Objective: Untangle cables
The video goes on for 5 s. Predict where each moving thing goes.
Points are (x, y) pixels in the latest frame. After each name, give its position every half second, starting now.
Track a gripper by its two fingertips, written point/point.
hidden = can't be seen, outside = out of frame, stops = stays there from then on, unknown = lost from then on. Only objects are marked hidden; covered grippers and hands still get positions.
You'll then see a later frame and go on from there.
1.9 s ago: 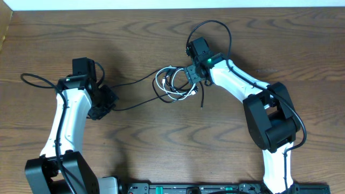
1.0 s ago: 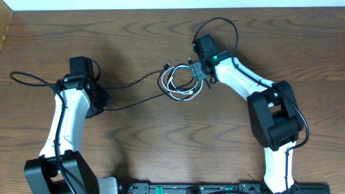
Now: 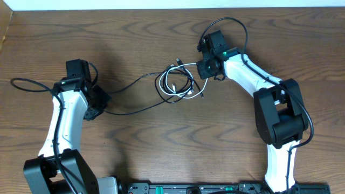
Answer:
black cable: (161, 88) (162, 88) (162, 89) (162, 90) (161, 91) (161, 92) (161, 92) (159, 92) stops
white cable: (181, 81) (185, 79) (182, 82) (175, 88) (167, 93) (164, 95) (164, 95) (167, 92) (167, 90) (165, 90) (170, 79)
robot's left gripper: (102, 108)/(103, 107) (106, 110)/(113, 104) (114, 103)/(128, 88) (131, 96)/(147, 84) (127, 97)/(144, 86) (123, 101)/(141, 91) (136, 102)/(152, 94) (137, 101)/(153, 93) (134, 100)/(149, 91) stops
robot's right gripper: (202, 71)/(204, 70) (214, 69)/(214, 69) (208, 71)/(208, 71) (196, 78)/(196, 78) (171, 95)/(171, 95) (165, 101)/(165, 101) (163, 101)/(163, 101) (169, 86)/(169, 86) (166, 91)/(166, 91) (165, 97)/(165, 97) (165, 77)/(165, 77)

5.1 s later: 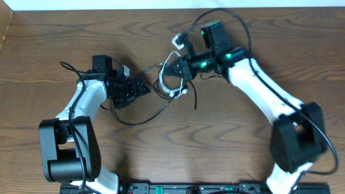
black cable: (157, 92) (163, 91) (163, 91) (164, 90) (168, 89) (172, 91) (174, 92) (174, 92) (174, 93) (174, 93) (174, 96)
white cable: (172, 77) (177, 65) (177, 62) (188, 46) (191, 35) (190, 36) (189, 39) (188, 40) (185, 42) (185, 43) (185, 46)
robot's left gripper: (134, 100)/(149, 91) (140, 94)/(153, 86) (136, 97)/(151, 87) (131, 99)/(146, 89) (135, 98)/(150, 88) (155, 88)/(165, 80) (168, 78)/(176, 72) (170, 75)/(176, 69) (174, 75)/(180, 68) (174, 73)/(179, 67) (176, 72)/(181, 66)
robot's right gripper: (165, 71)/(165, 71) (163, 59)/(163, 59) (163, 57)/(163, 57) (179, 34)/(179, 34) (185, 1)/(185, 1) (182, 3)/(182, 3) (179, 10)/(179, 10) (179, 12)/(179, 12) (172, 17)/(172, 17) (168, 20)/(168, 20) (168, 20)/(168, 20)

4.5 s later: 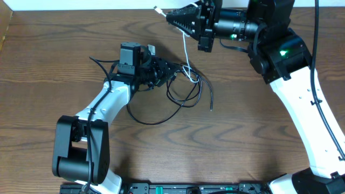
black cable: (174, 93) (174, 96) (175, 99) (157, 104) (140, 106) (138, 105) (138, 106) (141, 97) (142, 94) (143, 95) (142, 101)
white cable: (185, 43) (185, 46) (184, 49) (189, 51) (197, 55) (204, 55) (189, 70) (179, 77) (175, 77) (175, 77) (182, 80)
robot's left gripper: (174, 73)/(179, 67) (176, 72)/(181, 66) (185, 75)/(185, 75) (169, 83)/(169, 82) (138, 91)/(139, 91) (143, 79)/(144, 79) (146, 79)/(147, 79) (153, 56)/(153, 55) (152, 41)/(152, 40) (155, 68)/(155, 67) (142, 88)/(142, 88)
robot's right gripper: (168, 20)/(168, 20) (168, 20)/(168, 20) (168, 21)/(168, 21) (193, 14)/(193, 14) (230, 19)/(230, 19) (247, 32)/(247, 32) (218, 57)/(218, 57) (189, 75)/(189, 75) (176, 77)/(176, 77) (184, 75)/(184, 75) (198, 71)/(198, 71)

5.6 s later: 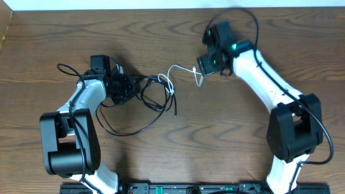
white cable: (181, 77) (175, 75) (163, 80) (161, 81) (161, 81) (161, 82) (161, 83) (161, 84) (161, 85) stops
robot's right gripper: (200, 66)/(218, 61) (189, 68)/(202, 63) (174, 84)/(181, 80) (162, 93)/(169, 85) (155, 101)/(161, 95) (152, 106)/(157, 101) (155, 98)/(162, 92) (155, 104)/(160, 101) (154, 102)/(158, 99) (156, 101)/(162, 95) (154, 103)/(161, 97)

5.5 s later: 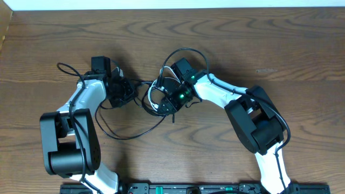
white cable: (163, 88) (162, 91) (161, 93) (159, 93) (163, 87) (158, 69) (173, 80) (179, 86) (180, 86) (179, 86) (173, 84)
robot's left gripper: (136, 96)/(136, 95) (133, 95)/(133, 95) (132, 91)/(133, 91) (132, 90)/(133, 90) (132, 90)/(133, 90) (130, 91)/(131, 91) (127, 93)/(128, 92) (125, 93)/(126, 93) stops
robot's right gripper: (159, 113)/(162, 110) (158, 115)/(160, 114) (156, 118)/(159, 115) (149, 121)/(152, 118) (153, 107)/(153, 107) (152, 64)/(152, 64) (184, 24)/(184, 24) (189, 44)/(198, 36) (178, 81)/(189, 76) (164, 107)/(175, 102) (165, 104)/(165, 104)

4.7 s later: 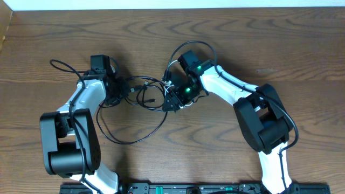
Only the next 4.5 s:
white cable: (178, 86) (169, 84) (162, 82) (164, 80) (168, 80) (170, 81) (180, 79) (222, 73) (264, 66) (263, 68)
robot's left gripper: (124, 94)/(126, 93) (124, 94)/(126, 93) (124, 94)/(126, 93) (124, 95)/(126, 94) (126, 100)/(133, 95) stops
robot's right gripper: (164, 109)/(171, 105) (160, 90)/(160, 90) (158, 79)/(158, 79) (167, 72)/(167, 72) (167, 76)/(167, 76) (165, 78)/(165, 78) (191, 64)/(191, 64) (248, 59)/(248, 59) (279, 60)/(279, 60) (269, 68)/(269, 68)

